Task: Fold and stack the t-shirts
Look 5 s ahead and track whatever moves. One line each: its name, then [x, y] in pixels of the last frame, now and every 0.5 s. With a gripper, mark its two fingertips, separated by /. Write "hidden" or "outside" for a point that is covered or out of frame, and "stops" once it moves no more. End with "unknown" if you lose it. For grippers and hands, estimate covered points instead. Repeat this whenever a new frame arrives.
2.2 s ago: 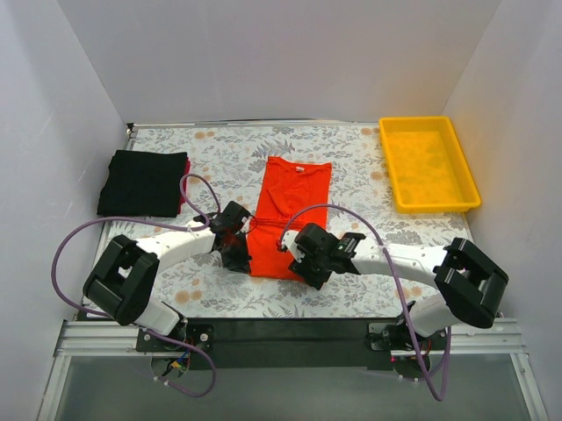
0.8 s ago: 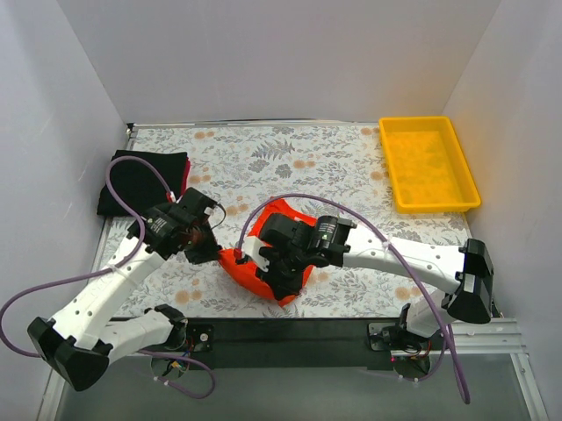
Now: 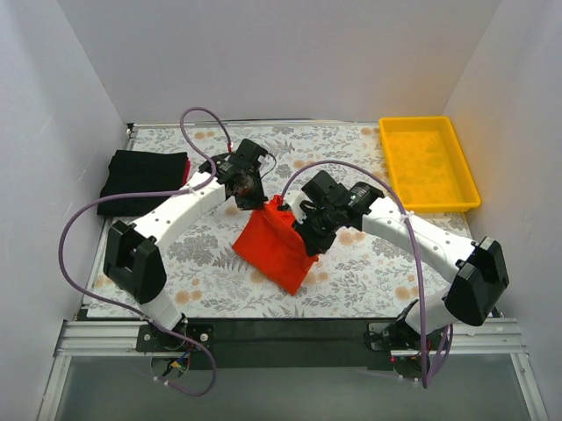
orange t-shirt: [278, 245] [281, 241] [284, 236] [287, 234] [287, 234] [287, 234] [287, 236] [285, 244] stops
robot's left gripper: [263, 206]/[264, 205] [273, 204]/[273, 204] [274, 202]/[274, 201] [262, 206]/[273, 191] [264, 207]/[274, 193] [283, 211]/[288, 205] [276, 203]/[279, 197] [253, 222]/[259, 205] [245, 236]/[256, 223] [247, 231]/[257, 222] [245, 229]/[255, 220]
robot's right gripper: [307, 252]/[307, 252] [316, 244]/[316, 244] [322, 232]/[322, 232] [328, 218]/[332, 214] [312, 218]/[318, 214] [315, 228]/[320, 225] [318, 208]/[323, 206] [319, 217]/[328, 215] [312, 221]/[319, 219] [310, 220]/[313, 219] [311, 220]/[311, 220]

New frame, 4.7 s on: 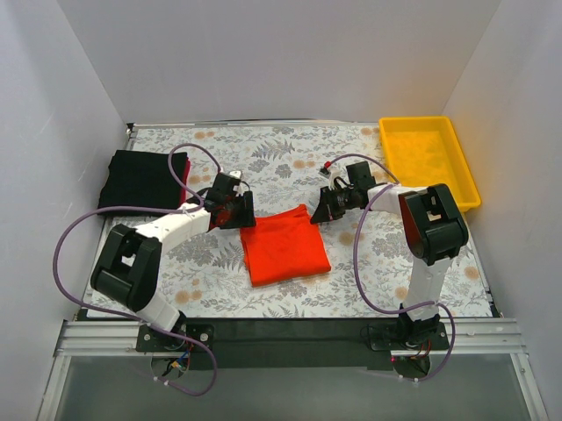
orange t-shirt: [284, 246] [284, 245] [285, 244] [285, 243] [283, 242] [281, 242] [279, 241] [280, 239] [281, 232] stops
robot's left gripper: [246, 229]/[256, 220] [249, 226]/[254, 222] [251, 228]/[253, 227] [251, 216]/[251, 216] [240, 232]/[240, 232] [234, 228]/[235, 226] [232, 226]/[238, 212] [242, 226]/[243, 224] [244, 211]/[253, 194] [258, 256]/[259, 253] [254, 260]/[254, 260]
robot's right gripper: [311, 220]/[312, 220] [311, 220]/[311, 220] [311, 220]/[311, 220] [311, 205]/[311, 205] [302, 205]/[302, 205] [299, 206]/[301, 204] [297, 203]/[304, 199] [299, 260]/[303, 259] [290, 232]/[295, 229] [289, 230]/[294, 229] [294, 222]/[298, 222]

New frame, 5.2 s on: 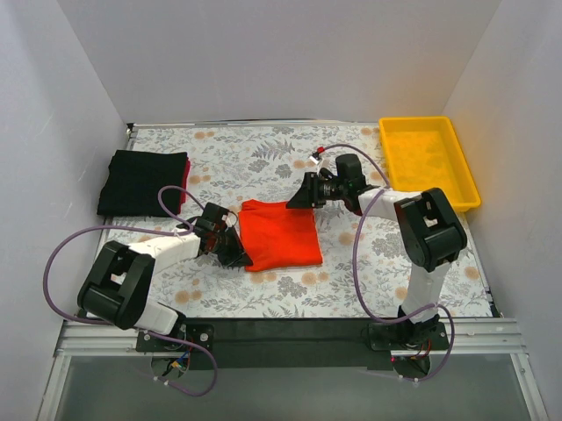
orange t-shirt: [279, 235] [279, 235] [278, 235] [278, 235] [278, 235] [281, 233] [281, 231] [277, 230] [274, 229] [233, 200] [201, 180]
robot's left gripper: [253, 260]/[253, 260] [248, 261]/[249, 259] [219, 235]/[228, 210] [201, 242]/[208, 216] [208, 246]/[215, 220] [224, 249]/[231, 222] [242, 248]/[246, 221] [260, 248]/[262, 225] [256, 230]/[256, 229] [219, 180]/[219, 180] [200, 159]/[201, 159]
robot's right gripper: [287, 205]/[292, 204] [296, 207]/[301, 207] [271, 217]/[280, 210] [244, 264]/[250, 253] [246, 263]/[247, 261] [253, 258]/[253, 258] [255, 251]/[255, 251] [251, 245]/[251, 245] [246, 260]/[258, 243] [285, 265]/[302, 246] [297, 262]/[316, 245]

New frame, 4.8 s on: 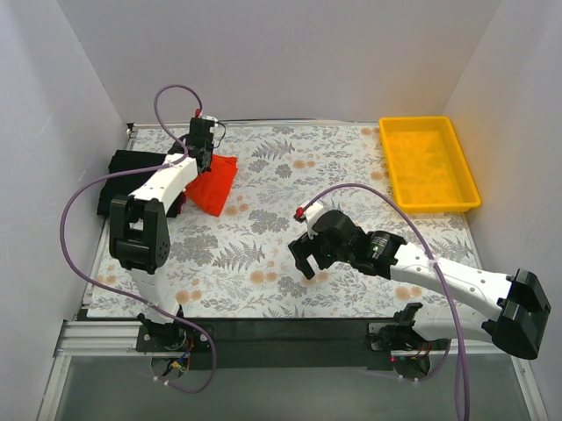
orange t-shirt: [209, 182] [189, 175] [171, 171] [156, 170] [149, 170] [146, 170] [145, 169] [145, 169] [144, 170] [143, 172] [142, 174]
robot's left gripper: [200, 168]/[201, 168] [179, 155]/[180, 154] [156, 157]/[157, 157] [131, 161]/[133, 160] [113, 180]/[132, 168] [114, 159]/[124, 135] [128, 199]/[122, 183] [132, 191]/[128, 183] [133, 190]/[133, 190] [130, 187]/[130, 187] [139, 208]/[131, 189]
robot's right gripper: [297, 263]/[316, 245] [297, 259]/[317, 242] [296, 256]/[316, 239] [293, 253]/[314, 236] [294, 255]/[314, 238] [296, 251]/[316, 234] [306, 253]/[327, 236] [308, 251]/[330, 235] stops

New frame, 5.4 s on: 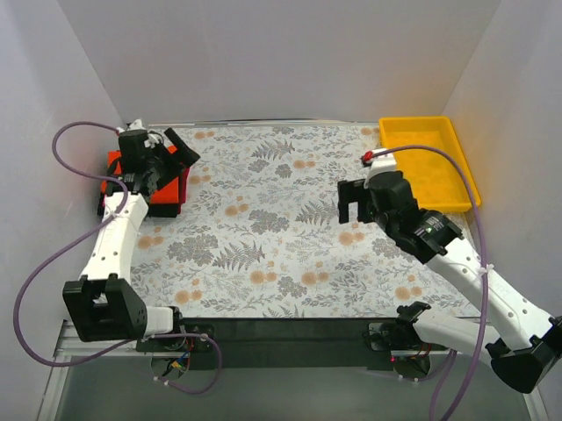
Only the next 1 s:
robot's left gripper: [185, 175]/[190, 148] [162, 195]/[167, 169] [138, 217]/[142, 192]
robot's right gripper: [340, 202]/[373, 196] [400, 178]/[440, 181] [426, 189]/[468, 195]

